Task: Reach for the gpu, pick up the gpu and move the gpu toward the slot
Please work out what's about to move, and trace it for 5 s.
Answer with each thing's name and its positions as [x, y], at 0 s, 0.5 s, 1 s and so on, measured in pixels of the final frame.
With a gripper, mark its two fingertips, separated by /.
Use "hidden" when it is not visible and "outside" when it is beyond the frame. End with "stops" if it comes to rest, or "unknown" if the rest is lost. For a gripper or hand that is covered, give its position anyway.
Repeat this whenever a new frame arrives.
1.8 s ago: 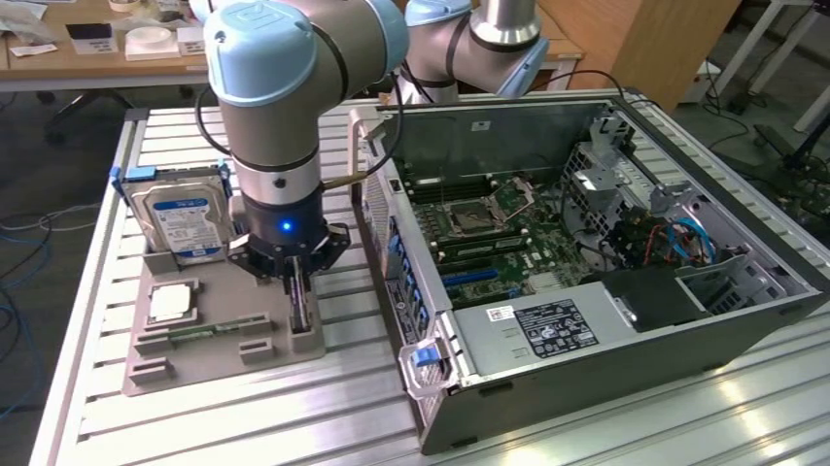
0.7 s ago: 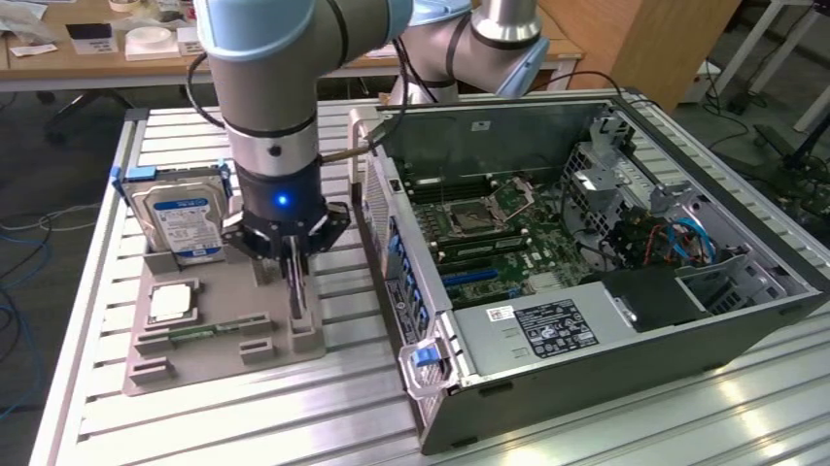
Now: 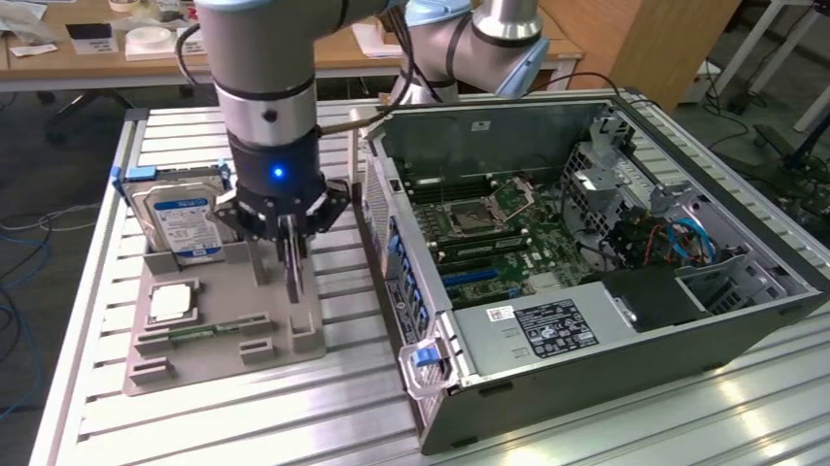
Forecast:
graphics card: [292, 250] [290, 237] [288, 224] [286, 210] [283, 194] [279, 177] [276, 157] [272, 136] [268, 113] [267, 104] [272, 102]
gripper: [300, 253]/[283, 255] [298, 240]/[281, 242] [297, 226]/[279, 228] [295, 211]/[276, 213] [293, 195]/[274, 197] [291, 178]/[271, 180] [288, 159]/[268, 161] [286, 139]/[264, 141] [283, 118]/[260, 119] [282, 110]/[259, 111] [284, 110]/[261, 111]

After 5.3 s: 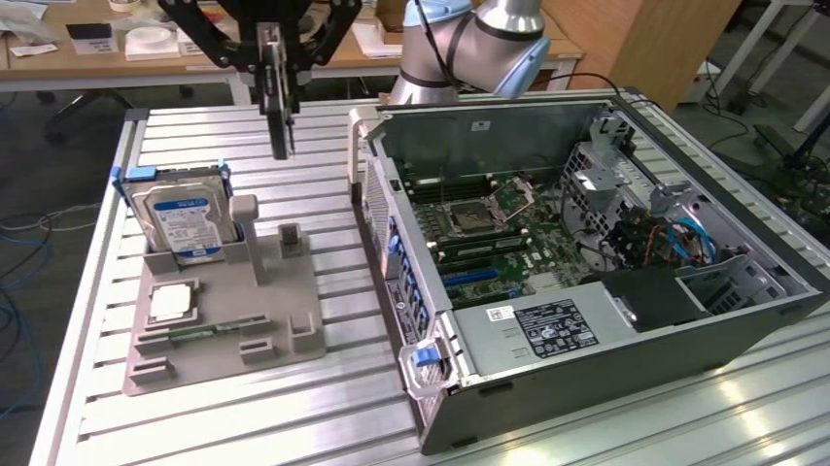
graphics card: [276, 101] [298, 101] [316, 100] [333, 99] [349, 98] [364, 98] [379, 98] [393, 97] [407, 97] [419, 97] [431, 96]
gripper: [292, 109]/[270, 111] [311, 108]/[289, 109] [326, 107]/[304, 108] [341, 106]/[319, 107] [354, 105]/[333, 106] [367, 105]/[346, 106] [381, 104]/[361, 105] [393, 103]/[373, 104] [405, 102]/[385, 103] [414, 102]/[394, 103] [425, 101]/[406, 102]

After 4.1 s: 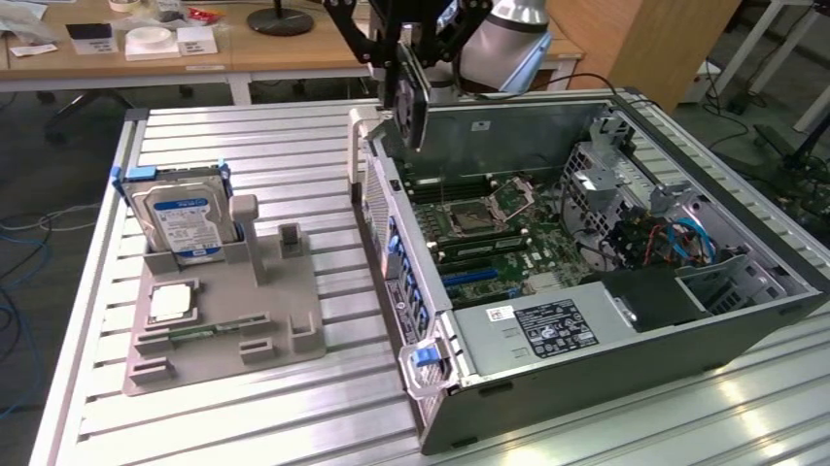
graphics card: [410, 97] [422, 96] [434, 96] [446, 95] [458, 95] [474, 95] [491, 94] [506, 93] [521, 92] [536, 92] [551, 91]
gripper: [406, 102]/[387, 103] [416, 102]/[396, 102] [428, 101]/[409, 102] [440, 100]/[421, 101] [452, 99]/[434, 100] [466, 98]/[448, 99] [482, 98]/[464, 98] [496, 97]/[479, 97] [510, 96]/[493, 97] [523, 95]/[507, 96] [538, 94]/[522, 95]

